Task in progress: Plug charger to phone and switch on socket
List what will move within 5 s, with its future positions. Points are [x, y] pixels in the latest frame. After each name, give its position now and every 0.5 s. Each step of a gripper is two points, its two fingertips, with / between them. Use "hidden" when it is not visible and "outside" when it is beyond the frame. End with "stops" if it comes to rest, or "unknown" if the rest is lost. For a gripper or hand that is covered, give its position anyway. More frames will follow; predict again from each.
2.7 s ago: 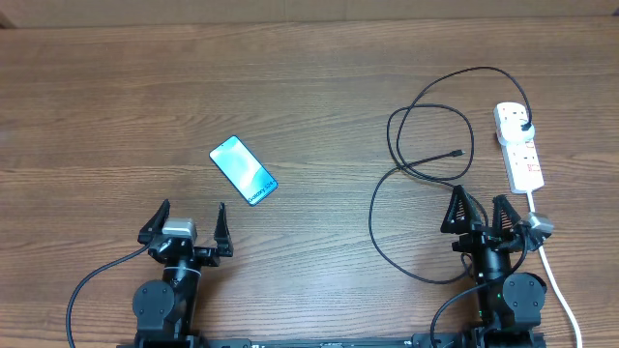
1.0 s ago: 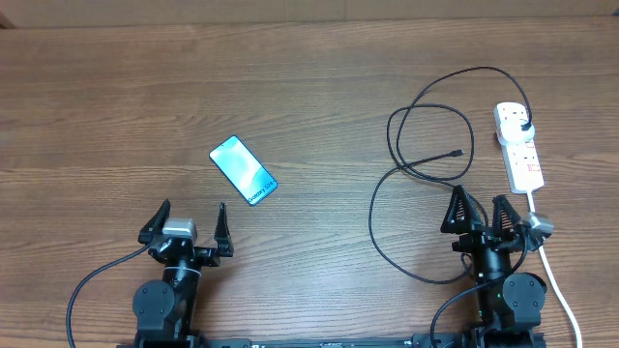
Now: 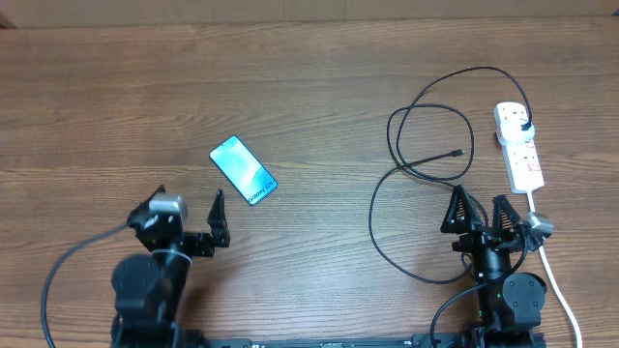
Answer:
robot's left gripper: [165, 188]/[219, 192] [165, 152]/[220, 151] [210, 158]/[254, 158] [209, 177]/[255, 163] [209, 175]/[256, 157] [216, 189]/[258, 160] [222, 196]/[263, 171] [216, 179]/[262, 160] stops

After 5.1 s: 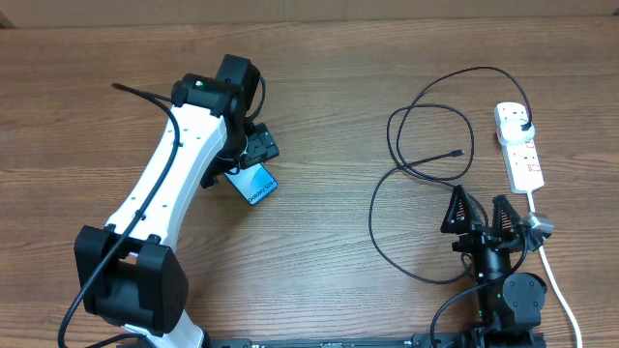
robot's left gripper: [216, 179]/[261, 159] [200, 181]/[241, 154] [206, 192]/[245, 169] [215, 191]/[251, 164] [226, 187]/[256, 156] [229, 194]/[258, 163] stops

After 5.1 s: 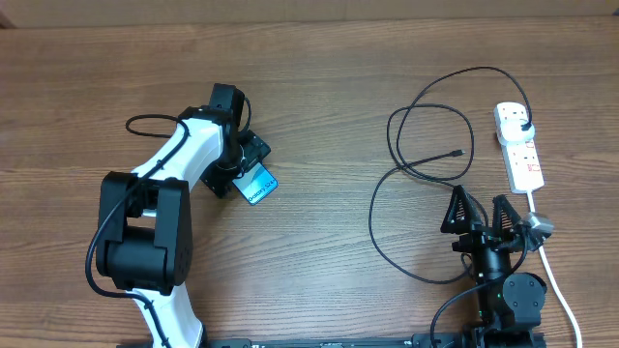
blue-screen smartphone: [244, 170] [243, 171] [239, 174] [239, 174] [239, 184] [240, 178] [250, 185] [258, 191] [265, 192] stops
robot's left gripper: [228, 189]/[259, 159] [226, 188]/[259, 161] [227, 189]/[257, 169] [231, 187]/[255, 170] [229, 195]/[255, 180] [229, 188]/[257, 175] [241, 199]/[270, 185] [250, 206]/[279, 191] [257, 205]/[285, 189] stops
robot's right gripper: [460, 188]/[498, 197] [460, 188]/[498, 197] [460, 188]/[498, 197] [460, 188]/[498, 197] [460, 188]/[498, 197] [460, 188]/[498, 197] [460, 188]/[498, 197] [460, 188]/[498, 197] [458, 188]/[497, 197] [428, 201]/[434, 206] [418, 206]/[429, 218]

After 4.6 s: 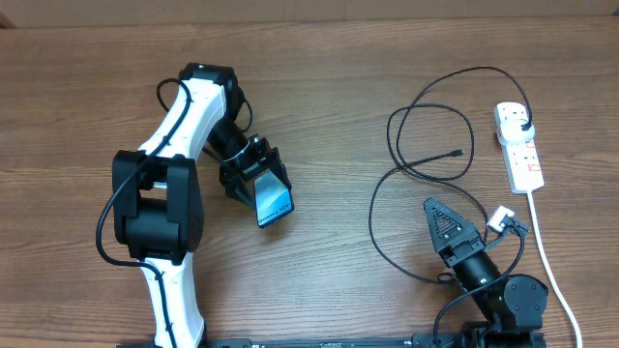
blue-screen smartphone: [269, 189] [269, 189] [268, 205] [266, 232] [265, 241] stops
robot's left gripper: [260, 205]/[288, 188] [261, 204]/[288, 187] [269, 197]/[287, 185] [251, 196]/[286, 179] [244, 166]/[279, 155] [189, 168]/[238, 165] [112, 253]/[180, 234] [154, 225]/[215, 207] [219, 218]/[273, 222] [212, 206]/[267, 210] [224, 221]/[273, 218]
robot's right gripper: [428, 202]/[431, 206] [418, 205]/[429, 222] [397, 182]/[406, 205] [365, 196]/[386, 220] [398, 175]/[427, 194] [422, 193]/[457, 218] [422, 184]/[455, 209] stops

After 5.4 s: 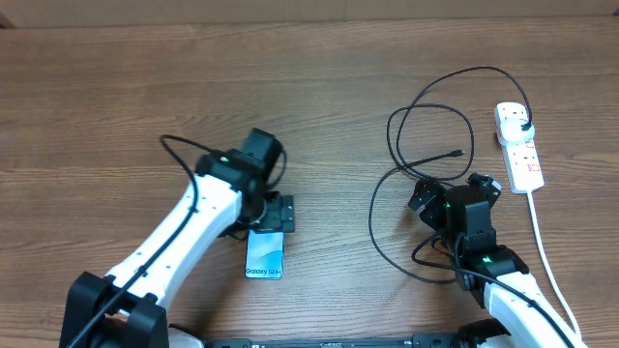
blue-screen smartphone: [265, 241] [265, 241] [265, 241] [265, 241] [266, 241] [268, 241] [273, 237] [285, 227] [277, 196] [272, 189] [278, 182]
robot's left gripper: [238, 229]/[286, 225] [242, 237]/[289, 237] [243, 244]/[288, 243] [243, 244]/[287, 244] [246, 242]/[290, 242] [251, 243]/[285, 243] [259, 242]/[292, 242] [270, 229]/[304, 227] [262, 198]/[294, 187] [260, 193]/[288, 175] [267, 189]/[293, 169]
robot's right gripper: [422, 185]/[455, 210] [422, 184]/[455, 210] [422, 185]/[455, 210] [422, 185]/[455, 210] [422, 185]/[455, 210] [422, 185]/[455, 210] [422, 184]/[455, 209] [409, 190]/[442, 213] [372, 202]/[398, 219] [315, 227]/[340, 228] [296, 205]/[327, 204]

